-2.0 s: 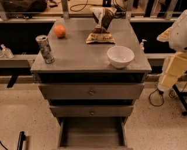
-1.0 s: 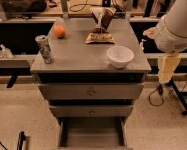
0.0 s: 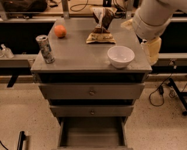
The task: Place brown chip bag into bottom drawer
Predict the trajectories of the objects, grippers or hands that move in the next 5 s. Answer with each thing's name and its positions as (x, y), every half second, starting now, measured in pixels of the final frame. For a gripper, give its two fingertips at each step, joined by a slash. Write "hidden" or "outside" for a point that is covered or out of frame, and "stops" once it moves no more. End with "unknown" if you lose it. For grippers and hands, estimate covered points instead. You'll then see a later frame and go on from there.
brown chip bag: (102, 25) (102, 25) (102, 25) (102, 25) (102, 25) (102, 25) (102, 25) (102, 25) (102, 25) (102, 22) (103, 16)
robot gripper: (121, 25)/(153, 64) (109, 23)/(145, 52) (105, 24)/(145, 46) (100, 23)/(139, 40) (96, 22)/(133, 33) (91, 22)/(126, 30) (87, 24)/(117, 30) (87, 26)/(114, 30) (91, 28)/(110, 30) (96, 26)/(106, 28) (99, 19)/(107, 22)

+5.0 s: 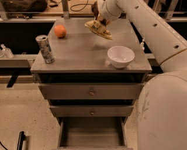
brown chip bag: (103, 16) (103, 4) (104, 0) (105, 0) (105, 5) (103, 13) (96, 15) (83, 64) (89, 93) (91, 102) (97, 120)
robot gripper: (99, 19)/(107, 22) (100, 5)/(107, 6) outside outside outside (102, 14)/(106, 10) (94, 18)/(99, 15) (88, 66)/(92, 63) (98, 94)/(100, 91) (100, 102)/(102, 98) (105, 118)/(106, 114)

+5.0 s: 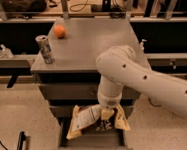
brown chip bag: (97, 120) (104, 131) (102, 132) (99, 132) (97, 130) (97, 129) (97, 128) (99, 130) (99, 131) (97, 133) (96, 134)
robot gripper: (105, 118)/(106, 114) (113, 128)/(112, 124) (110, 130)/(109, 125) (106, 131)/(106, 127) (105, 131)/(104, 126) (104, 131)/(104, 126) (103, 130)/(104, 125) (106, 133)/(106, 128) (105, 135)/(106, 129) (103, 136)/(104, 131) (100, 138)/(103, 130)

